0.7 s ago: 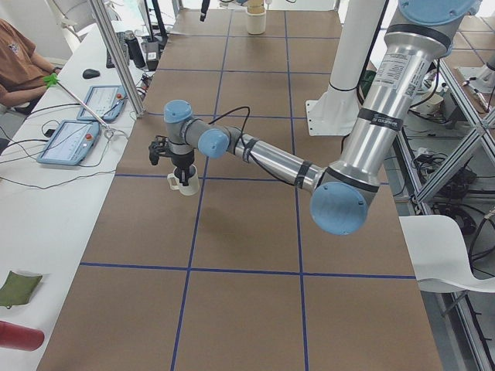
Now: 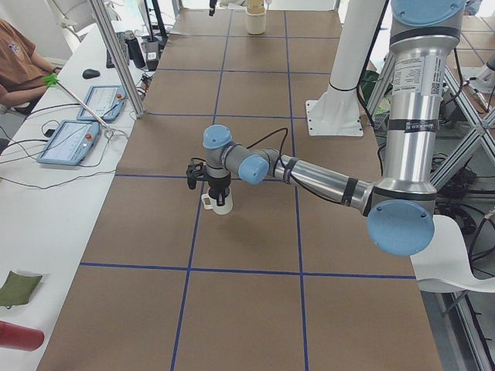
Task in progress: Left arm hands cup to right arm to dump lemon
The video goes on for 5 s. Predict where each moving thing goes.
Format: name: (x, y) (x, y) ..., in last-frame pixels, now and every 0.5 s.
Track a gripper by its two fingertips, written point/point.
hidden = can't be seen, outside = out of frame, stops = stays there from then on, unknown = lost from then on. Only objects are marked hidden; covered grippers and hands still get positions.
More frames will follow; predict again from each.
white mug with handle: (220, 201) (228, 203) (236, 205) (239, 206) (240, 206) (240, 206) hidden hidden hidden hidden hidden
robot's left gripper: (219, 205)/(219, 205) (233, 207)/(233, 206) (238, 209)/(238, 209) (240, 210)/(239, 207) (239, 208)/(239, 190) (222, 208)/(228, 189) (211, 226)/(220, 205) (211, 250)/(222, 226) (210, 268)/(221, 242) (213, 270)/(223, 244) (215, 270)/(225, 244)
robot's right gripper: (212, 17)/(213, 15) (213, 18)/(215, 16) (214, 19)/(215, 17) (214, 19)/(215, 17) (215, 20)/(216, 17) (222, 12)/(220, 7) (238, 5)/(235, 0) (247, 6)/(244, 1) (252, 9)/(250, 4) (249, 5)/outside (247, 5)/outside

